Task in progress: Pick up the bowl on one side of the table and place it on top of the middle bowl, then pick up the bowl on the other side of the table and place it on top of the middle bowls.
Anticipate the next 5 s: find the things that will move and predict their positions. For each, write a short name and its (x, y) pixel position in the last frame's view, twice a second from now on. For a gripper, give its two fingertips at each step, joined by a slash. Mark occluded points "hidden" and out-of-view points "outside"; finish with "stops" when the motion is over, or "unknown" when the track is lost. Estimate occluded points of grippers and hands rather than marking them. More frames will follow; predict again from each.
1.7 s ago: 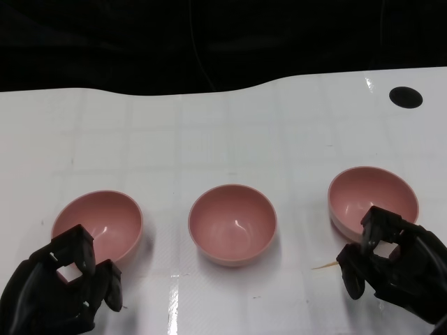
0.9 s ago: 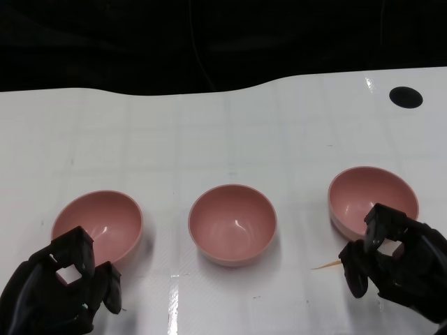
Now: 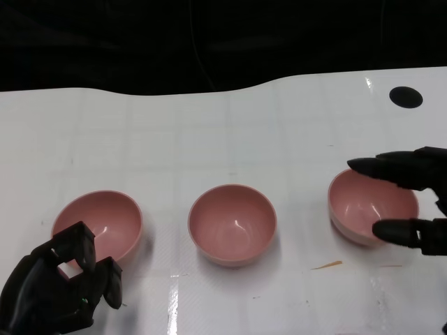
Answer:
pink bowl: (372, 206) (372, 206) (372, 206) (372, 206) (372, 206) (370, 202) (368, 197) (365, 192) (343, 166) (285, 159) (247, 186)
right gripper: (373, 229)/(348, 163) (373, 252)/(344, 178) (371, 273)/(340, 194) (364, 272)/(335, 199) (360, 272)/(334, 208) (358, 262)/(340, 210) (356, 250)/(346, 210) (354, 238)/(352, 210) (336, 215)/(334, 190) (287, 215)/(283, 193) (259, 242)/(250, 223)

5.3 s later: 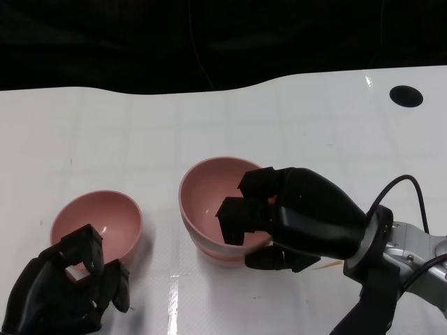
pink bowl: (228, 206) (233, 218) (235, 208) (239, 205) (244, 203) (241, 200) (236, 200) (235, 211) (234, 213) (234, 209) (233, 208)
pink bowl: (233, 225) (233, 225) (233, 225) (237, 223) (241, 222) (239, 220) (235, 219) (235, 217) (235, 215) stops
right gripper: (245, 261)/(235, 245) (251, 270)/(240, 253) (250, 258)/(240, 241) (252, 255)/(241, 239) (254, 252)/(242, 238) (252, 249)/(234, 231) (249, 247)/(224, 228) (253, 260)/(219, 230) (253, 271)/(206, 215) (255, 267)/(205, 202) (258, 249)/(211, 176)

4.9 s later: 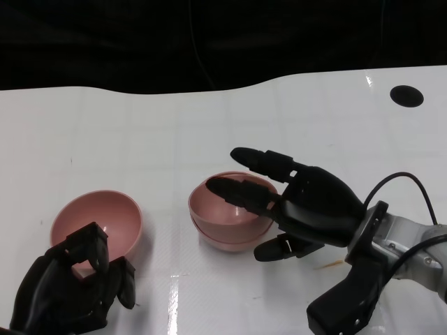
left gripper: (131, 308)/(105, 272) (133, 307)/(107, 271) (129, 307)/(103, 271) (119, 299)/(96, 270) (109, 290)/(95, 267) (104, 274)/(106, 242) (102, 266)/(115, 205) (110, 289)/(122, 218) (118, 296)/(128, 231) (118, 287)/(126, 235) (118, 275)/(124, 235)
right gripper: (254, 254)/(206, 184) (271, 230)/(230, 147) (321, 227)/(302, 170) (357, 245)/(339, 212) (367, 268)/(363, 238) (361, 284)/(370, 246) (357, 286)/(367, 247) (354, 289)/(363, 250) (351, 291)/(359, 252) (350, 292)/(357, 253) (349, 293)/(356, 254)

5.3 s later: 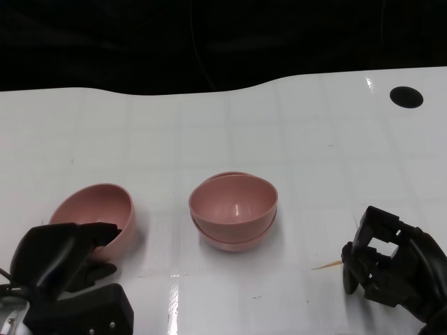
pink bowl: (92, 225) (98, 227) (97, 222) (97, 198) (106, 165) (147, 130) (216, 122) (240, 138) (235, 156) (228, 163) (230, 173)
left gripper: (117, 268)/(122, 232) (119, 270)/(122, 243) (119, 264)/(117, 242) (116, 243)/(116, 218) (120, 216)/(121, 186) (154, 183)/(159, 150) (212, 176)/(222, 144) (232, 190)/(244, 160) (229, 207)/(240, 176) (224, 212)/(234, 182) (225, 219)/(236, 191)
right gripper: (349, 293)/(356, 254) (349, 294)/(355, 254) (348, 294)/(354, 255) (348, 294)/(354, 255) (348, 295)/(354, 256) (346, 295)/(351, 256) (340, 294)/(346, 256) stops

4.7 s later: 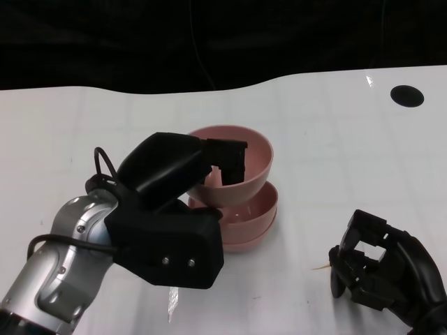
pink bowl: (226, 167) (232, 176) (234, 178) (234, 178) (233, 180) (232, 183) (230, 190) (229, 197) (228, 201) stops
left gripper: (222, 214)/(233, 186) (226, 221)/(237, 195) (226, 224)/(239, 202) (226, 225)/(239, 203) (225, 226)/(240, 206) (224, 229)/(242, 208) (228, 239)/(247, 206) (232, 248)/(251, 204) (236, 254)/(256, 201) (238, 253)/(259, 195) (241, 251)/(263, 190)

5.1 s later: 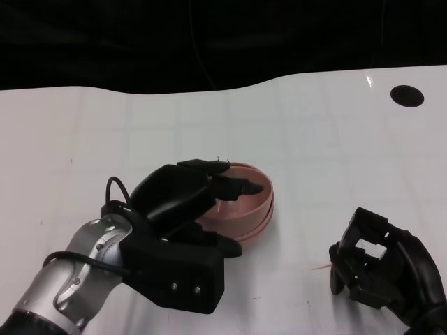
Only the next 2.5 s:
left gripper: (242, 251)/(263, 188) (222, 248)/(244, 180) (123, 256)/(142, 202) (115, 290)/(105, 244) (113, 312)/(92, 275) (103, 317)/(79, 282)
right gripper: (336, 293)/(342, 255) (339, 293)/(346, 255) (342, 290)/(349, 253) (344, 291)/(351, 254) (347, 298)/(354, 259) (349, 303)/(356, 264)

